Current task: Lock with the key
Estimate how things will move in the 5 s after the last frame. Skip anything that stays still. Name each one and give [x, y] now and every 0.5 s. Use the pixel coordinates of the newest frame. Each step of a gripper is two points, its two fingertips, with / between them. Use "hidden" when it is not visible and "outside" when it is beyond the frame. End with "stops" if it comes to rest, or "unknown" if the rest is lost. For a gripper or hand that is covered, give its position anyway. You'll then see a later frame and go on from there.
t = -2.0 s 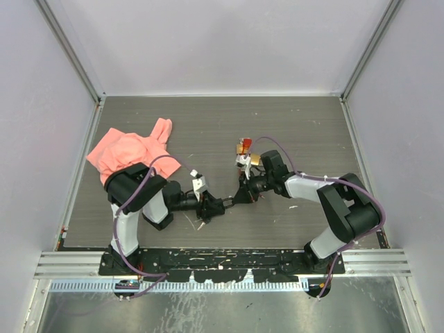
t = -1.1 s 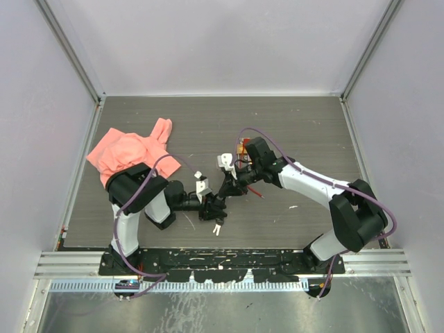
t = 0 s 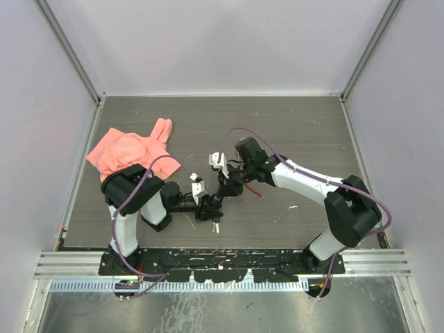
black padlock: [216, 205] [214, 204] [213, 204] [213, 204] [213, 202] [217, 194] [218, 183] [218, 173] [222, 171] [227, 174] [232, 179]
black-headed keys: [216, 224] [216, 224] [216, 224] [216, 224] [215, 223] [206, 216] [204, 205] [205, 194] [208, 197] [215, 202] [225, 202]
robot's left gripper: [222, 205]/[223, 212] [221, 206]/[222, 212] [220, 206]/[221, 212] [219, 205]/[220, 211] [219, 204]/[220, 210] [223, 196]/[225, 203] [223, 192]/[225, 198] [225, 179]/[227, 184] [228, 179]/[230, 184] [210, 163]/[220, 181] [217, 167]/[222, 178]
robot's right gripper: [218, 198]/[218, 196] [216, 200]/[216, 198] [210, 200]/[210, 198] [211, 200]/[210, 198] [220, 198]/[220, 196] [230, 188]/[230, 187] [235, 165]/[233, 151] [233, 174]/[232, 162] [224, 166]/[224, 165] [227, 159]/[227, 157] [231, 172]/[231, 170]

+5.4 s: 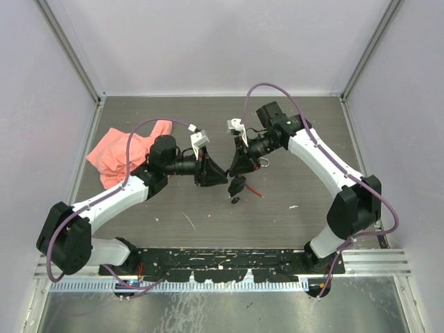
black padlock: [237, 184] [235, 187] [231, 184] [220, 156] [219, 149] [220, 144] [233, 146] [233, 156] [232, 161] [232, 167] [229, 176]
black-headed keys: [234, 201] [230, 207] [227, 204] [225, 174] hidden hidden hidden hidden [250, 174] [249, 177] [245, 187]
robot's left gripper: [226, 175]/[228, 180] [228, 178]/[229, 181] [225, 181]/[226, 182] [213, 152]/[214, 153] [213, 143]/[214, 143] [211, 141]/[213, 141] [202, 143]/[213, 145] [205, 149]/[210, 148] [215, 161]/[221, 159] [223, 168]/[228, 166] [218, 176]/[219, 177]
robot's right gripper: [230, 174]/[230, 173] [229, 176]/[228, 175] [231, 174]/[229, 160] [229, 171]/[233, 151] [212, 159]/[224, 141] [218, 151]/[221, 147] [234, 156]/[236, 151] [239, 166]/[240, 158] [239, 168]/[240, 161] [238, 171]/[239, 164] [235, 182]/[233, 175]

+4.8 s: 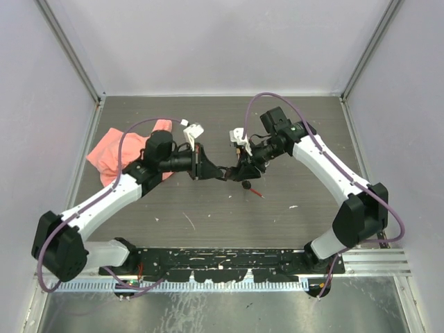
black padlock: [230, 173] [225, 180] [225, 180] [224, 180] [223, 182] [227, 189] [233, 208] [234, 209] [232, 208] stops
black-headed keys: [246, 185] [244, 190] [244, 187] [244, 187] [242, 187] [244, 198] hidden hidden [251, 208] stops
robot's left gripper: [221, 172]/[222, 173] [215, 177]/[216, 179] [217, 177]/[217, 178] [215, 177]/[216, 179] [214, 178]/[215, 180] [219, 187]/[220, 188] [224, 208]/[225, 210] [224, 210]/[224, 212] [221, 208]/[222, 209] stops
robot's right gripper: [237, 179]/[236, 172] [232, 185]/[230, 178] [232, 185]/[230, 178] [233, 185]/[230, 178] [231, 186]/[228, 179] [233, 195]/[231, 188] [239, 213]/[237, 206] [239, 213]/[236, 206] [234, 209]/[231, 199] [235, 209]/[233, 200] [235, 209]/[234, 202]

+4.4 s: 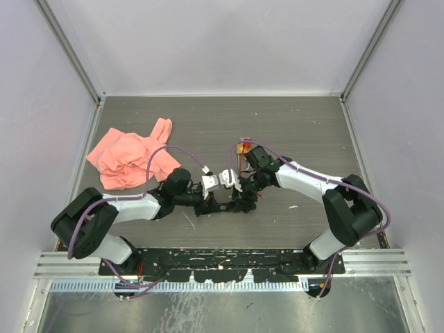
robot's left gripper: [220, 208]/[221, 210] [219, 208]/[220, 210] [220, 205]/[221, 210] [215, 196]/[220, 210] [220, 200]/[224, 212] [228, 201]/[230, 209] [226, 206]/[227, 211] [228, 206]/[228, 208] stops
robot's right gripper: [235, 209]/[233, 200] [235, 209]/[234, 201] [235, 209]/[233, 203] [238, 207]/[237, 201] [244, 207]/[243, 201] stops

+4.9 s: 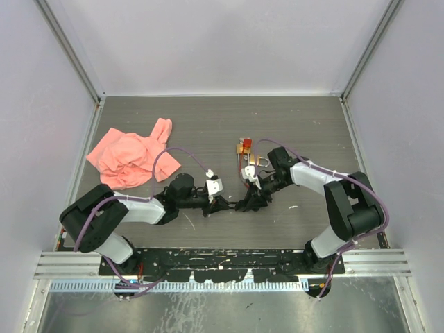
black padlock: [239, 205] [240, 205] [240, 205] [241, 205] [243, 206] [246, 207] [261, 207] [281, 207] [293, 208] [294, 209] [274, 208]
robot's left gripper: [229, 205]/[229, 206] [229, 204]/[230, 206] [229, 205]/[229, 206] [232, 204]/[232, 206] [234, 205]/[234, 207] [235, 206]/[235, 207] [250, 203]/[251, 204] [272, 204]/[272, 205] [285, 205]/[285, 207] [286, 205]/[286, 207] [274, 198]/[274, 200]
robot's right gripper: [246, 208]/[245, 202] [247, 208]/[245, 202] [246, 208]/[245, 202] [248, 208]/[246, 202] [250, 210]/[248, 204] [251, 210]/[250, 203] [268, 208]/[266, 202] [287, 210]/[287, 204] [298, 214]/[298, 208] [298, 213]/[299, 207] [277, 202]/[276, 195]

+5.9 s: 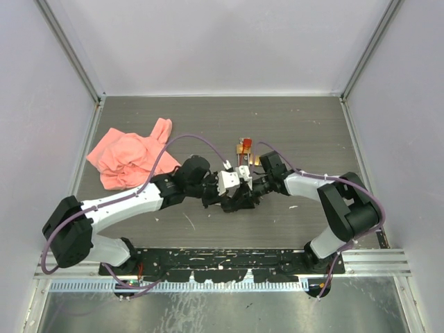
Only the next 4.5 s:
robot's left gripper: [227, 199]/[227, 201] [229, 200]/[229, 202] [231, 202]/[231, 203] [232, 201]/[232, 202] [233, 202]/[234, 203] [233, 203]/[234, 204] [233, 204]/[233, 205] stops

